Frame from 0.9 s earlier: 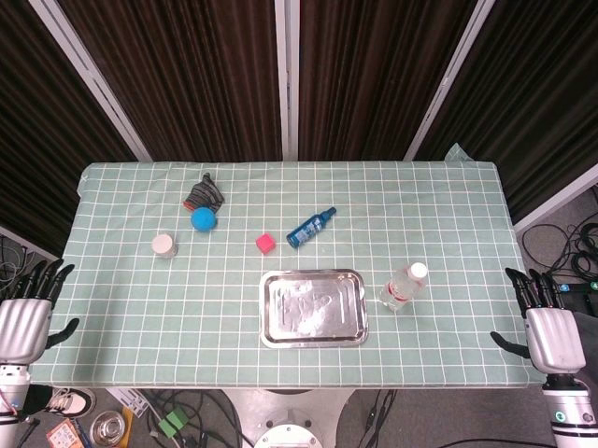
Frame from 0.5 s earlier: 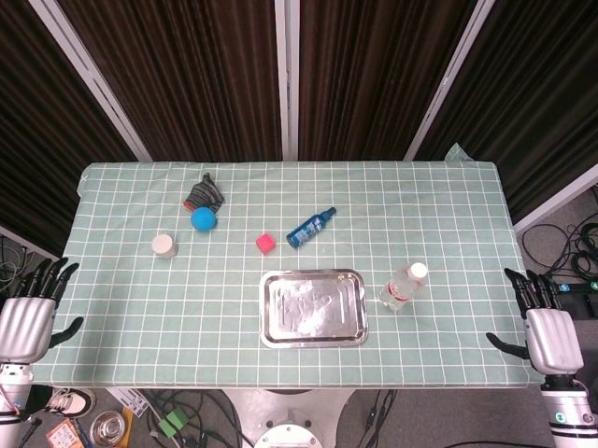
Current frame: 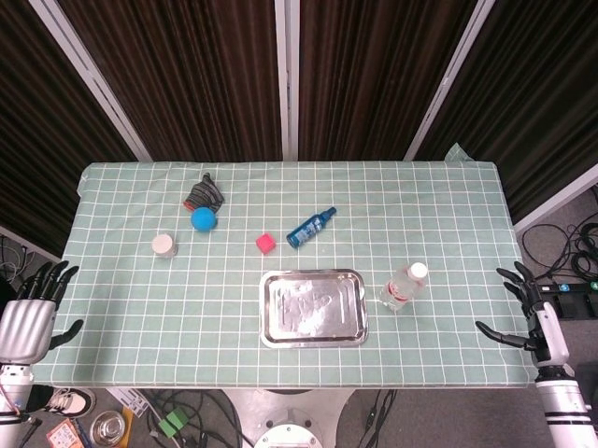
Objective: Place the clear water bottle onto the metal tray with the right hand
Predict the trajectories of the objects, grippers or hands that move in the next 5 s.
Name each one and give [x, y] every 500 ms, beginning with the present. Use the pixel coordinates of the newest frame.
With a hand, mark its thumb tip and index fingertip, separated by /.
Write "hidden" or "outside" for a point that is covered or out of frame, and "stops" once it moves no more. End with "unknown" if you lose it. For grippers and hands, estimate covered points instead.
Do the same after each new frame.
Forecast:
clear water bottle: [403, 287] [403, 287] [403, 287] [402, 284] [411, 266] [438, 252] [433, 247] [436, 268] [464, 262] [473, 259] [434, 267]
left hand: [81, 321]/[78, 267] [76, 317]/[72, 264] [73, 315]/[68, 263] [73, 317]/[68, 264] [78, 317]/[74, 264] [85, 318]/[82, 266] [84, 314]/[81, 261] [86, 315]/[83, 263] [91, 317]/[90, 265] [96, 318]/[96, 266] [97, 319]/[97, 267]
right hand: [477, 323]/[497, 270] [431, 313]/[442, 262] [395, 304]/[400, 257] [383, 293]/[387, 267] [389, 271]/[393, 259] [414, 255]/[420, 243] [405, 251]/[410, 236] [415, 269]/[420, 259] [440, 262]/[446, 252] [448, 260]/[454, 249] [411, 269]/[416, 258]

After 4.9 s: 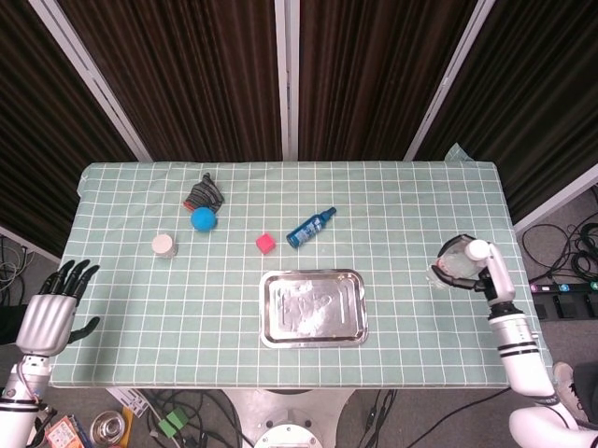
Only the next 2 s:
clear water bottle: [456, 265] [344, 275] [332, 289] [334, 295] [335, 296]
left hand: [98, 318]/[98, 266] [93, 321]/[93, 269] [89, 322]/[86, 270] [92, 322]/[91, 270] [93, 319]/[92, 267]
right hand: [433, 266]/[438, 255] [326, 282]/[329, 271] [314, 300]/[317, 278] [329, 317]/[324, 263] [402, 322]/[387, 259]

